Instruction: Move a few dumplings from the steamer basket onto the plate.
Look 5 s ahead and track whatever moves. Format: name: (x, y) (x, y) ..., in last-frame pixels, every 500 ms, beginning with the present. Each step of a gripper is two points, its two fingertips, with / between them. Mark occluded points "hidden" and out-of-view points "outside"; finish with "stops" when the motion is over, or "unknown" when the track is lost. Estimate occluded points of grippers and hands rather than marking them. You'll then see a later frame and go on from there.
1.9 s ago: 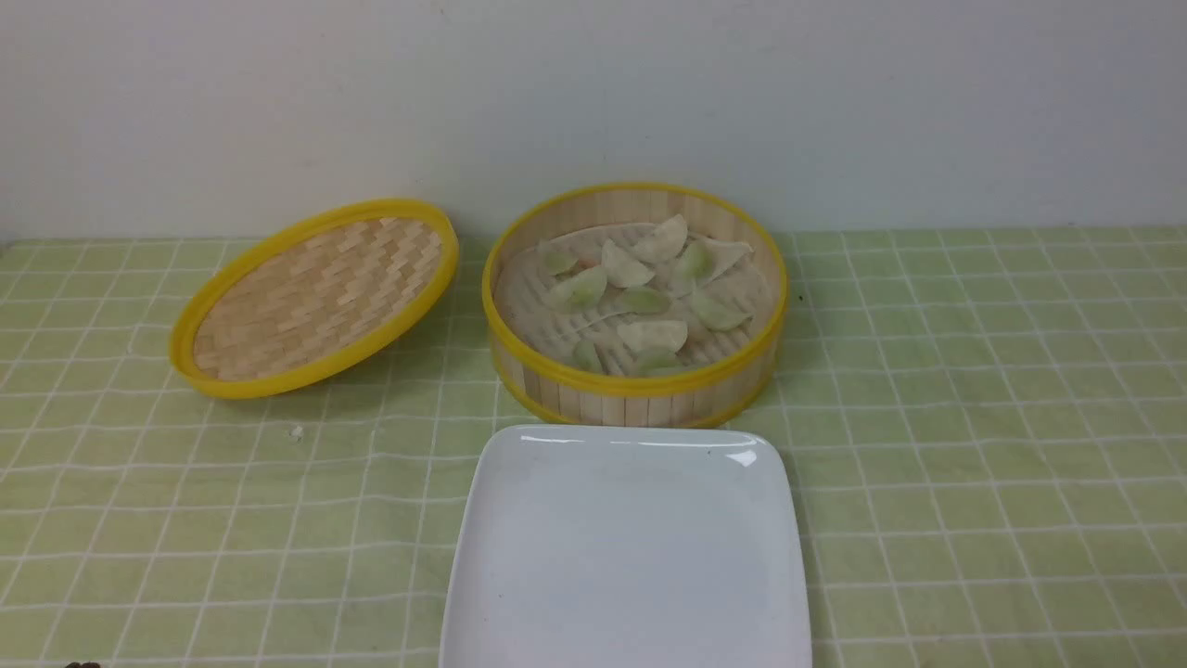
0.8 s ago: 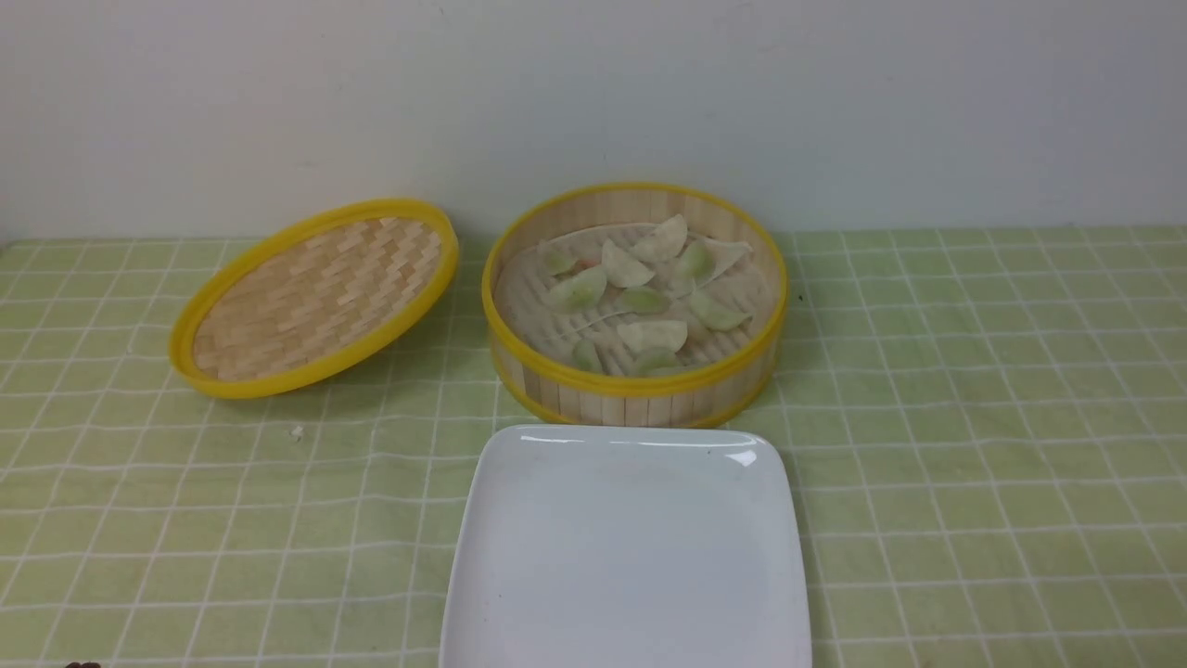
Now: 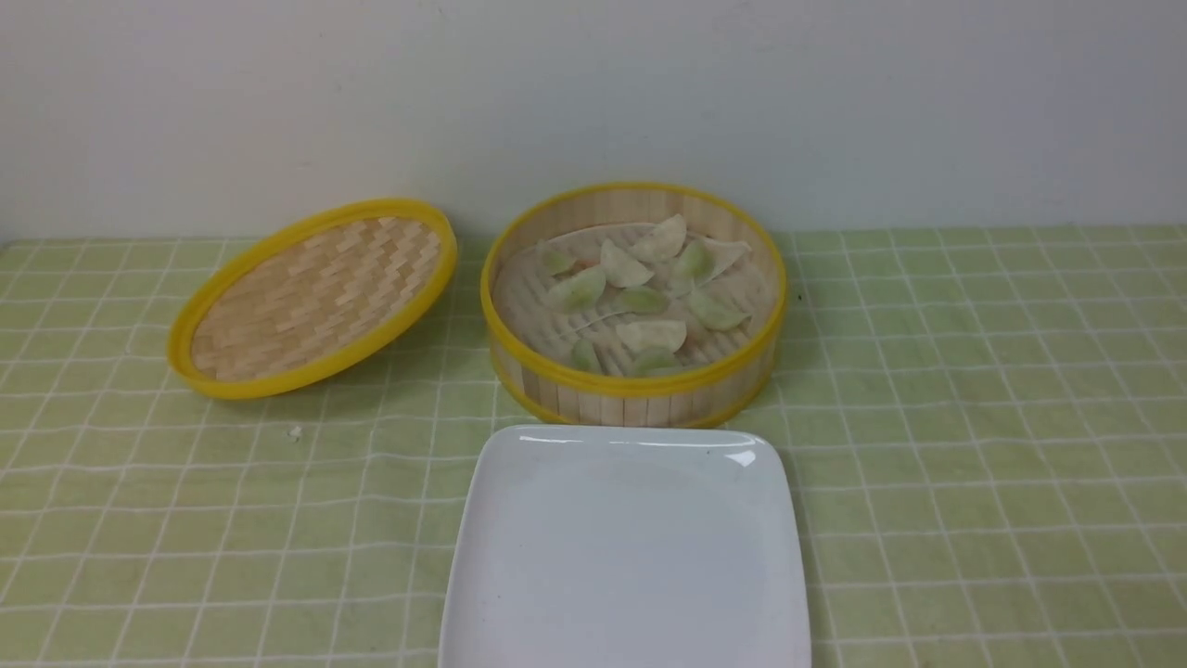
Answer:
green dumpling: (582, 354) (582, 354) (582, 354) (582, 354) (582, 354) (582, 354) (577, 258) (534, 412) (539, 513) (542, 573) (542, 573)
robot's left gripper: outside outside (303, 424)/(303, 424) (532, 308)/(532, 308) (555, 308)/(604, 329) (575, 352)/(612, 366) (579, 234)/(600, 242) (531, 385)/(555, 394) (523, 510)/(551, 523) (473, 497)/(502, 511) (288, 456)/(288, 456)
robot's right gripper: outside outside outside (1166, 421)/(1166, 421) (1166, 423)/(1166, 423) (1166, 425)/(1166, 425) (1180, 423)/(1180, 423) outside outside (1068, 217)/(1069, 217) (799, 216)/(821, 213)

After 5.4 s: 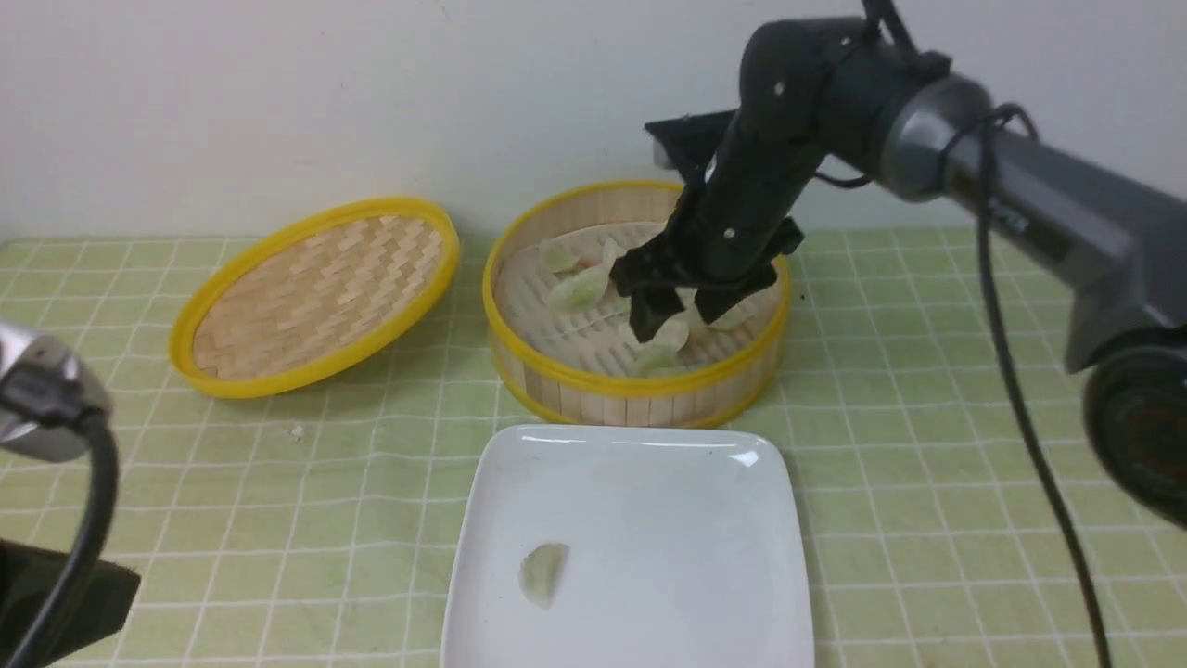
green dumpling: (718, 310) hidden (718, 310) (718, 310) (718, 310) (723, 317) (699, 359) (658, 428) (552, 608) (545, 620) (545, 620)
green dumpling: (657, 362) (657, 362) (623, 330) (612, 319) (612, 319) (614, 321) (618, 320) (621, 319) hidden (621, 319) (621, 319)
robot's left gripper: (115, 593)/(115, 593) (68, 601)/(68, 601) (64, 600)/(64, 600) (63, 599)/(63, 599) (51, 589)/(51, 589) (48, 587)/(48, 587) (47, 580)/(47, 580) (68, 537)/(68, 537) (68, 537)/(68, 537) (116, 404)/(116, 404) (199, 288)/(199, 288)
robot's right gripper: (643, 325)/(699, 310) (640, 374)/(676, 361) (647, 243)/(648, 243) (709, 278)/(718, 275) (688, 278)/(739, 262) (709, 291)/(720, 289) (711, 187)/(723, 185) (636, 448)/(649, 444) (589, 478)/(652, 453) outside outside

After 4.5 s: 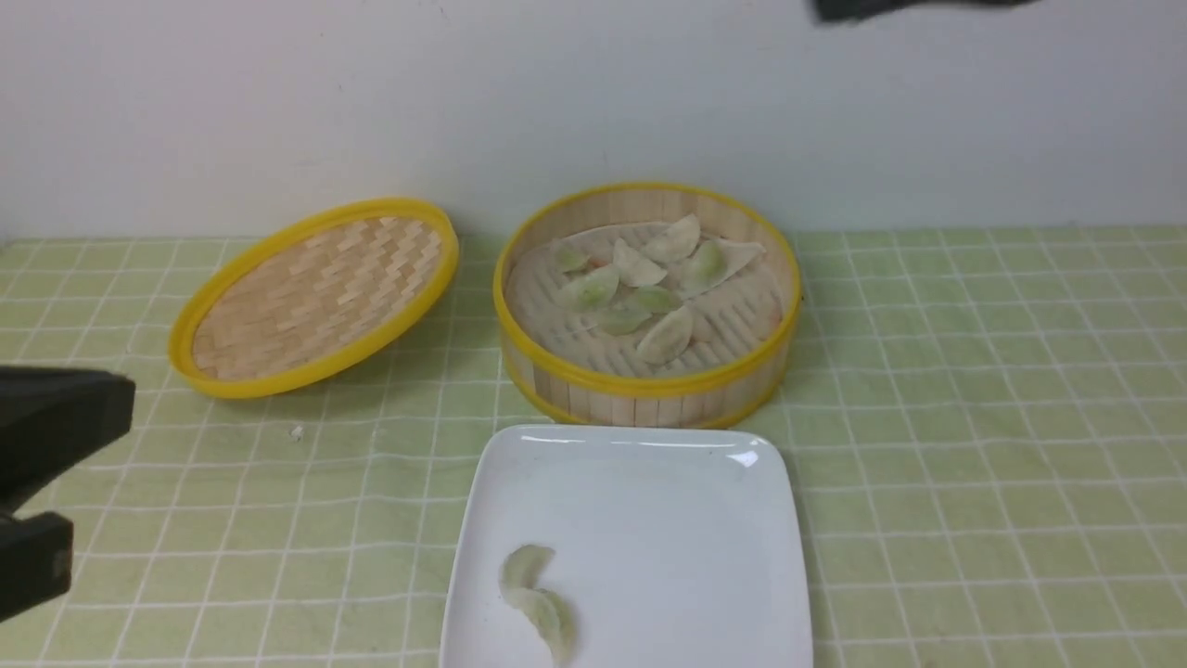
robot's left gripper: (116, 404)/(116, 404) (199, 288)/(199, 288) (217, 386)/(217, 386) (195, 459)/(195, 459) (150, 497)/(150, 497) (76, 652)/(76, 652) outside stops

